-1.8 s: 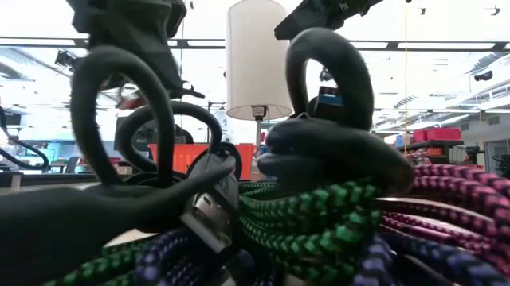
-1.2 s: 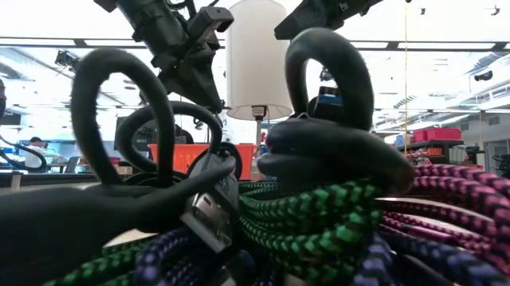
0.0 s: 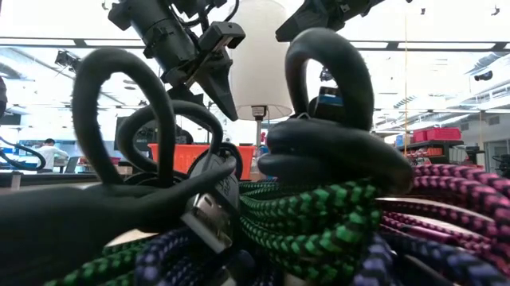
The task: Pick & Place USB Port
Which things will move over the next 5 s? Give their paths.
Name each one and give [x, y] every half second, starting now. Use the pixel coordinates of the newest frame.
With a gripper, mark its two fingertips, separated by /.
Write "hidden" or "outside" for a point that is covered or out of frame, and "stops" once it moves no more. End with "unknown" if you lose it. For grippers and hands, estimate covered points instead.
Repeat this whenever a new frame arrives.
black cable with red strap: [333, 121] [333, 121] [333, 121] [333, 121] [333, 121] [333, 121] [306, 114] [239, 97] [262, 79] [286, 61] [297, 48]
black USB cable with silver plug: [143, 189] [143, 189] [143, 189] [143, 189] [143, 189] [143, 189] [138, 189] [126, 188] stops
black cable with black strap: [131, 151] [131, 151] [131, 151] [131, 151] [131, 151] [131, 151] [121, 150] [94, 149] stops
green braided cable: [307, 226] [307, 226] [307, 226] [307, 226] [307, 226] [307, 226] [300, 226] [283, 223] [287, 221] [291, 220] [293, 218]
pink braided cable: [434, 211] [434, 211] [434, 211] [434, 211] [434, 211] [434, 211] [431, 211] [422, 211] stops
purple braided cable: [219, 256] [219, 256] [219, 256] [219, 256] [219, 256] [219, 256] [215, 256] [203, 257] stops
robot's left gripper: [221, 132]/[237, 118] [250, 97]/[259, 75] [246, 87]/[250, 62] [246, 87]/[249, 62] [246, 87]/[250, 63] [247, 87]/[250, 62] [247, 86]/[251, 62] [248, 86]/[251, 61] [250, 83]/[255, 58] [281, 39]/[285, 6] [282, 40]/[288, 6]
robot's right gripper: [277, 35]/[278, 38] outside/[293, 1] outside [349, 62]/[334, 80] [331, 116]/[308, 136] [321, 122]/[299, 141] [320, 135]/[297, 152] [319, 153]/[317, 154] [319, 73]/[319, 73] [338, 48]/[338, 48] [321, 44]/[321, 44]

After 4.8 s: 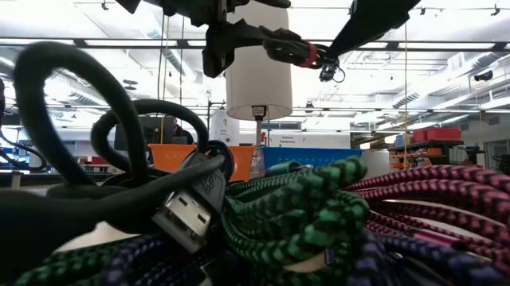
black cable with red strap: [300, 51] [294, 43] [288, 34] [272, 68] [244, 103] [218, 118] hidden hidden hidden hidden hidden
robot's left gripper: [282, 39]/[288, 5] [281, 44]/[288, 12] [281, 42]/[286, 17] [272, 61]/[273, 59] [221, 115]/[223, 113] [201, 119]/[202, 117] [199, 120]/[204, 116] [203, 117]/[213, 106] [203, 51]/[201, 22] [148, 69]/[167, 23] [194, 122]/[230, 63]
robot's right gripper: [329, 54]/[329, 54] [316, 18]/[316, 18] [309, 25]/[309, 25] [313, 34]/[313, 36] [342, 53]/[341, 54] [346, 57]/[345, 57] [347, 58]/[346, 58] [347, 57]/[346, 58] [346, 56]/[345, 57] stops

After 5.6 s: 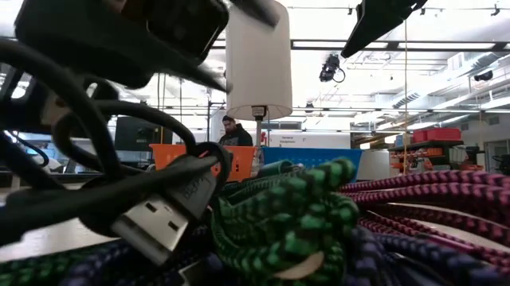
black USB cable with silver plug: [116, 185] [116, 185] [118, 185] [132, 129] [135, 45] [124, 51] [145, 72] [165, 90] [175, 130] [186, 157] [191, 176]
black cable with black strap: [70, 149] [70, 149] [80, 149] [89, 149] stops
green braided cable: [284, 220] [284, 220] [283, 202] [267, 188] [243, 193] stops
purple braided cable: [187, 259] [187, 259] [186, 257] [180, 253] [174, 249] stops
robot's left gripper: [223, 90]/[265, 25] [173, 160]/[217, 117] [192, 187]/[230, 154] [215, 184]/[219, 181] [257, 62]/[259, 61] [204, 33]/[204, 33] [175, 74]/[175, 74] [196, 76]/[196, 76] [206, 108]/[207, 108] [203, 131]/[208, 126] [226, 78]/[230, 69]
robot's right gripper: [345, 55]/[344, 56] [346, 56]/[344, 56] [346, 56]/[344, 56] [352, 69]/[350, 69] [351, 69]/[349, 68] [351, 68]/[349, 68] [350, 68]/[349, 68] [350, 68]/[349, 68] [345, 64]/[344, 65] stops

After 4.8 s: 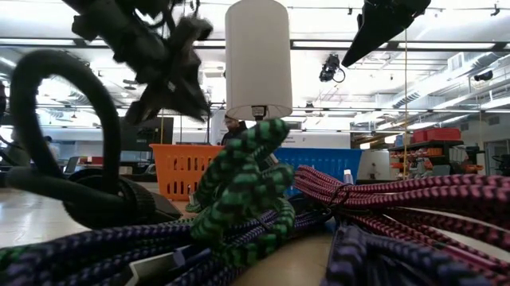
black cable with black strap: [86, 151] [86, 151] [86, 151] [86, 151] [86, 151] [86, 152] [88, 159] [111, 141] [190, 72] [200, 72] [190, 102]
green braided cable: [243, 193] [243, 193] [243, 193] [243, 193] [243, 193] [239, 192] [217, 188] [220, 185] [245, 184] stops
purple braided cable: [174, 249] [174, 249] [174, 249] [174, 249] [174, 249] [174, 249] [177, 249] [185, 249] [195, 249] stops
robot's left gripper: [208, 121]/[213, 114] [212, 59]/[215, 47] [115, 94]/[122, 75] outside/[21, 165] [36, 199]/[84, 138] [67, 238]/[143, 134] [57, 258]/[69, 243] [108, 201]/[108, 200] [177, 80]/[177, 79] [175, 69]/[175, 69] [186, 108]/[186, 108]

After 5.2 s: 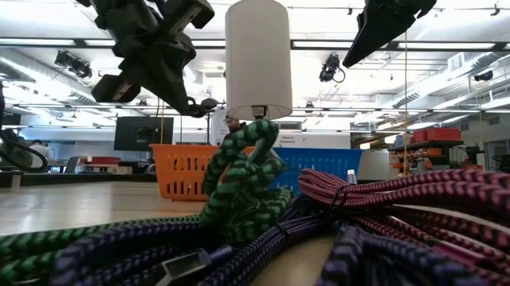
black cable with black strap: [199, 107] [206, 169] [206, 169] [206, 169] [206, 169] [206, 169] [206, 169] hidden [206, 169] stops
green braided cable: [245, 184] [245, 184] [245, 184] [245, 184] [245, 184] [245, 184] [282, 193] [175, 211] [231, 40] [265, 3] [271, 2]
pink braided cable: [410, 214] [410, 214] [410, 214] [410, 214] [410, 214] [410, 214] [413, 214] [426, 214] stops
purple braided cable: [195, 249] [195, 249] [195, 249] [195, 249] [195, 249] [195, 249] [233, 250] [263, 249] [251, 249] stops
robot's left gripper: [189, 110]/[189, 110] [188, 115]/[196, 108] [179, 45]/[188, 26] [155, 110]/[174, 77] [171, 161]/[202, 117] [200, 171]/[240, 118] [208, 238]/[265, 174] [226, 225]/[232, 219] [262, 78]/[265, 71] outside outside
robot's right gripper: [347, 65]/[345, 66] [347, 65]/[345, 65] [350, 67]/[348, 68] [348, 65]/[346, 66] [348, 65]/[346, 66] [348, 65]/[346, 66] [348, 66]/[346, 66] [350, 66]/[348, 67] [350, 66]/[348, 67] [324, 26]/[321, 33] outside

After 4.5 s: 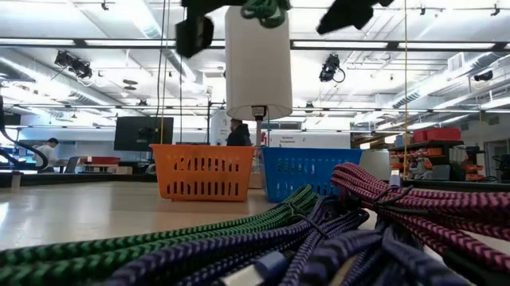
green braided cable: [265, 3] [271, 2] [277, 3] [302, 27] [309, 77] [321, 109] [324, 117] [321, 123] [315, 148] [309, 171] [309, 171]
robot's left gripper: outside outside outside outside outside outside outside outside outside outside [246, 22]/[249, 2]
robot's right gripper: [324, 26]/[321, 33] outside outside [288, 10]/[288, 11] [294, 61]/[295, 62] [309, 97]/[309, 98] [311, 106]/[312, 106] [309, 113]/[310, 115] [303, 100]/[308, 116] [300, 86]/[302, 104] [302, 86]/[303, 104]

